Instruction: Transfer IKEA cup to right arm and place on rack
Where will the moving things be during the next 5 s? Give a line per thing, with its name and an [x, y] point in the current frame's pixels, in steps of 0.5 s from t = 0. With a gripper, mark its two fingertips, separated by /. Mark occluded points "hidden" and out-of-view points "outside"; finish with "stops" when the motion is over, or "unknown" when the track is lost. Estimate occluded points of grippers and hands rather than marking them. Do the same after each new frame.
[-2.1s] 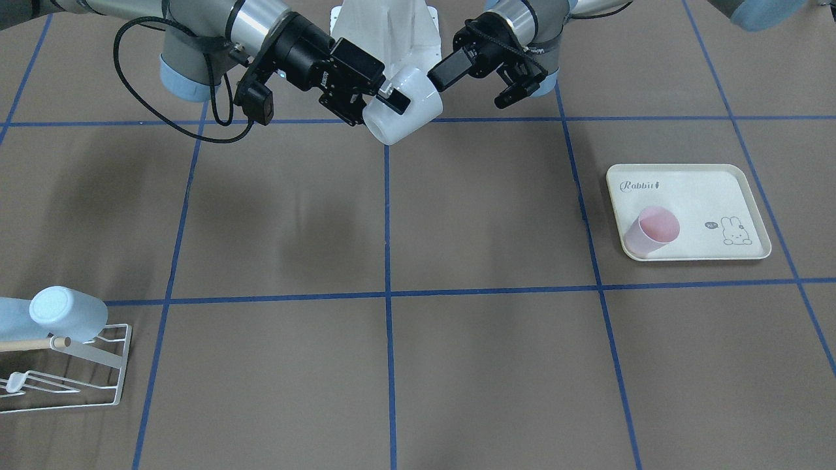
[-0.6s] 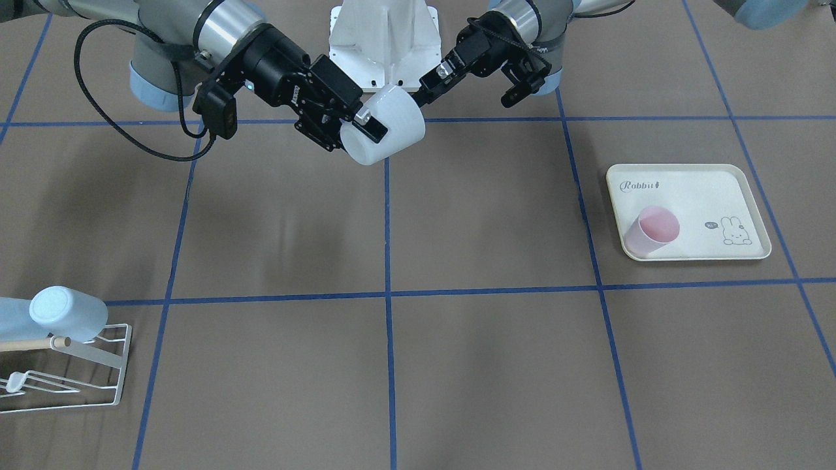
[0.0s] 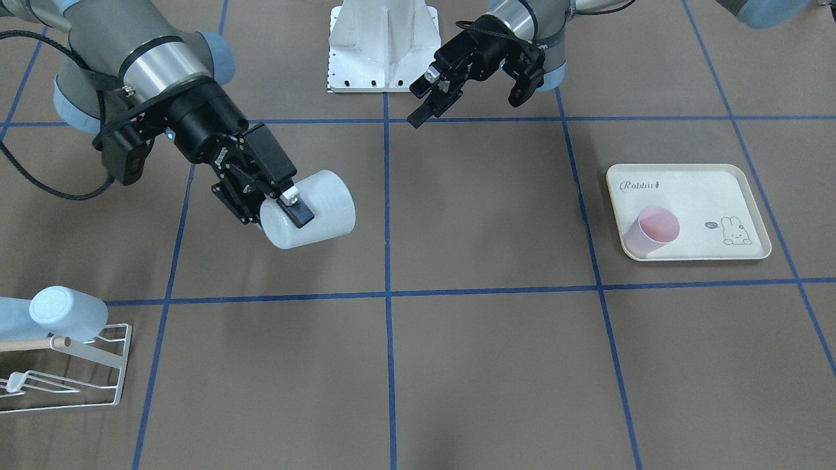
white cup: [308, 209] [212, 282] [119, 325] [44, 356] hidden hidden hidden [0, 393] stops
robot's left gripper: [411, 122]/[413, 93] [433, 133]/[416, 101] [508, 172]/[475, 159] [565, 176]/[522, 174] [611, 171]/[563, 173] [626, 169]/[577, 173] stops
robot's right gripper: [305, 224]/[286, 241] [215, 298]/[184, 307] [116, 352]/[74, 351] [17, 378]/outside outside outside outside outside outside outside outside

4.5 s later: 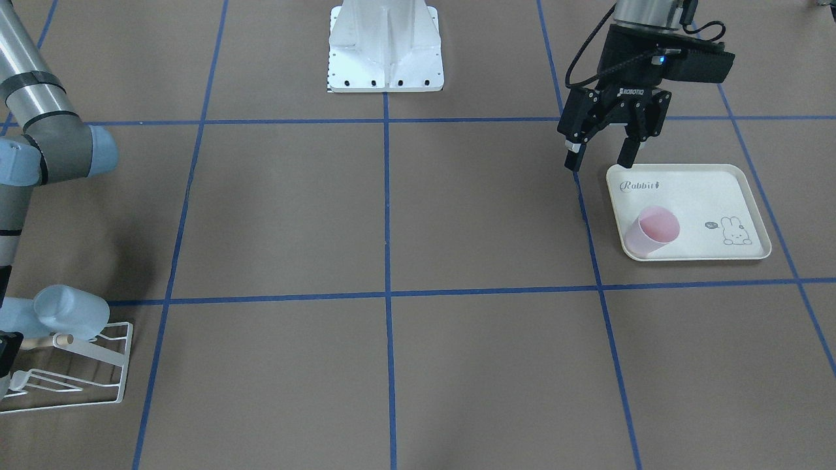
robot's left gripper: [623, 167]/[574, 169] [622, 166]/[573, 169] [622, 166]/[573, 168] [619, 165]/[570, 167] [617, 165]/[568, 166] [617, 164]/[568, 166] [616, 164]/[567, 165] [621, 164]/[571, 165] [663, 168]/[609, 172] [692, 167]/[633, 176] [715, 176]/[658, 180]
robot's right gripper: outside outside outside outside outside outside outside outside outside [91, 298]/[43, 298] [226, 239]/[191, 247]

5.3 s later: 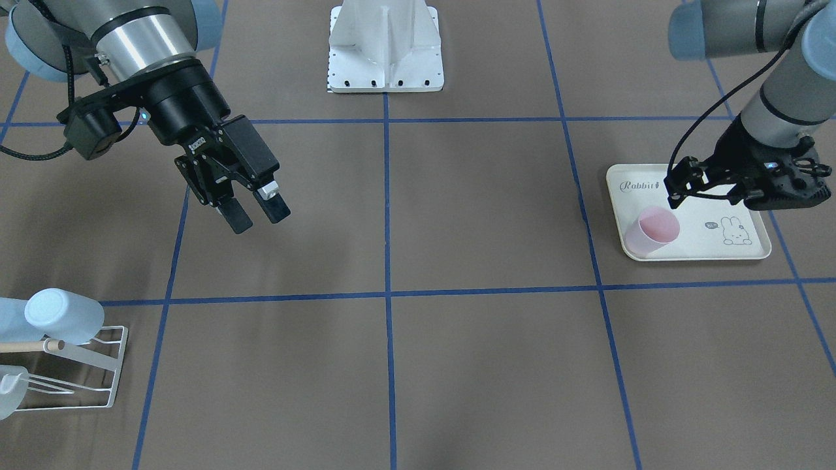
pink cup: [652, 231] [652, 231] [652, 231] [652, 231] [652, 231] [652, 231] [652, 231] [654, 233] [657, 237] [661, 240] [610, 248]
robot's left gripper: [728, 201]/[673, 204] [719, 235]/[670, 234] [724, 232]/[676, 232] [723, 228]/[676, 229] [701, 224]/[657, 225] [690, 225]/[660, 226] [678, 227]/[670, 227] [680, 220]/[679, 220] [704, 209]/[703, 209] [682, 224]/[681, 224] [633, 259]/[632, 259]
robot's right gripper: [281, 218]/[247, 229] [300, 216]/[265, 228] [307, 223]/[272, 235] [308, 222]/[274, 234] [305, 223]/[271, 235] [304, 224]/[270, 235] [304, 224]/[270, 235] [305, 222]/[271, 235] [310, 218]/[276, 232] [318, 213]/[286, 226] [324, 208]/[292, 222]

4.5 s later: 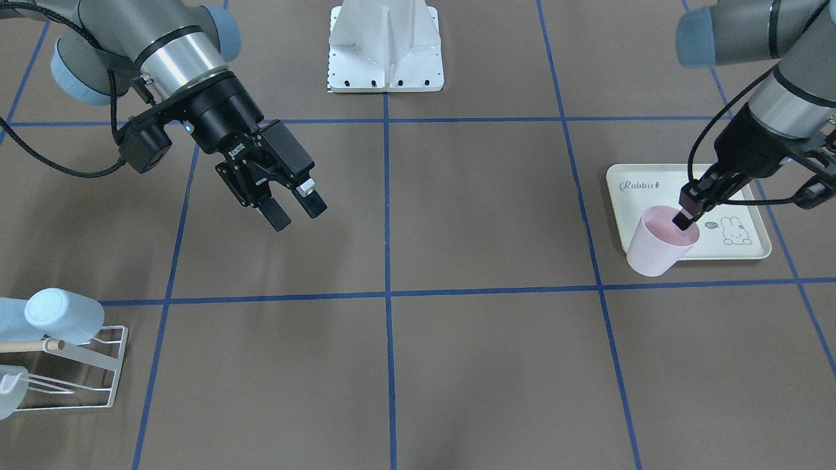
pink cup: [661, 240] [610, 248] [559, 256] [517, 242] [485, 203] [462, 185] [447, 188] [435, 189] [424, 189] [408, 186] [398, 182]
robot's left gripper: [682, 224]/[681, 224] [633, 259]/[632, 259] [569, 259]/[568, 259] [530, 231]/[530, 232] [486, 191]/[487, 191] [456, 166]/[457, 165] [443, 176]/[444, 176] [434, 183]/[435, 183] [423, 182]/[423, 182] [405, 179]/[405, 179] [398, 176]/[399, 175]
robot's right gripper: [318, 213]/[286, 226] [324, 208]/[292, 222] [328, 200]/[299, 216] [340, 182]/[319, 201] [354, 167]/[343, 189] [366, 160]/[359, 183] [376, 159]/[369, 181] [377, 165]/[370, 186] [381, 171]/[371, 191] stops

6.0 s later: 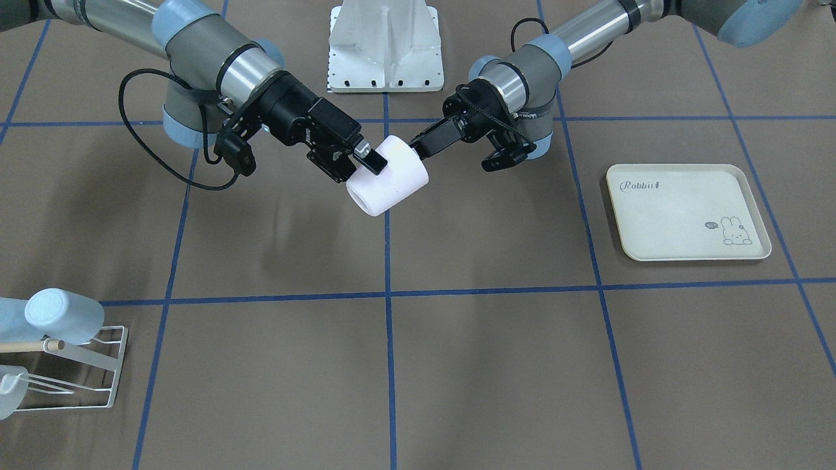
pink cup: [388, 175] [388, 174] [387, 173] [386, 172] [382, 167] [379, 163] [378, 164] [362, 178] [301, 229] [239, 281] [170, 333]
robot's left gripper: [389, 168]/[390, 168] [389, 168]/[390, 168] [389, 167]/[389, 167] [388, 166]/[388, 165] [383, 161]/[383, 161] [381, 157]/[381, 157] [382, 159]/[387, 156] [385, 158]/[403, 144] [387, 162]/[403, 146] [389, 160]/[378, 136] [425, 154]/[394, 130]
robot's right gripper: [382, 169]/[373, 190] [382, 169]/[373, 190] [382, 169]/[372, 190] [382, 169]/[373, 190] [382, 169]/[372, 191] [381, 169]/[372, 191] [383, 178]/[376, 194] [374, 185]/[368, 200] [321, 230]/[316, 245] [251, 304]/[234, 312] [176, 360]/[146, 361]

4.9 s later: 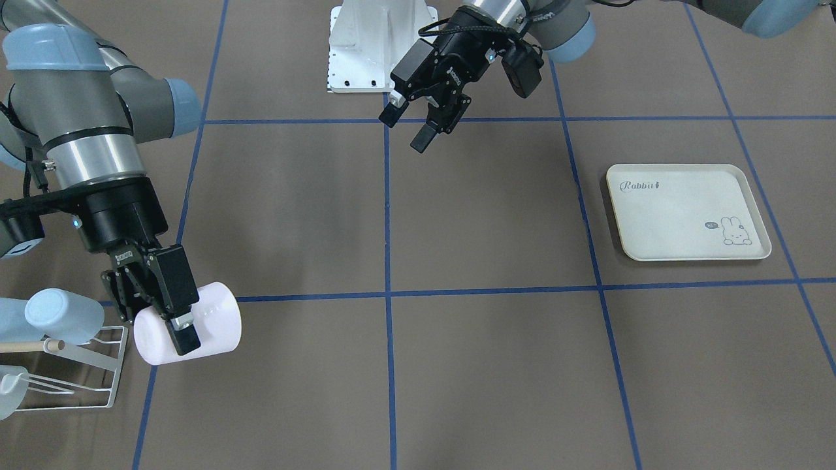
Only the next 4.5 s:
pink cup: [188, 324] [74, 382] [33, 395] [3, 402] [4, 399] [8, 395] [14, 392] [21, 390] [27, 388] [34, 387]
robot's left gripper: [417, 150]/[388, 125] [485, 184]/[447, 172] [583, 194]/[537, 192] [634, 192]/[588, 192] [638, 191]/[591, 192] [637, 191]/[591, 191] [637, 191]/[590, 191] [636, 190]/[590, 191] [636, 190]/[589, 190] [661, 188]/[613, 189]
robot's right gripper: [189, 351]/[162, 353] [87, 409]/[40, 404] outside outside outside outside [2, 418]/outside [13, 415]/outside [18, 414]/outside outside

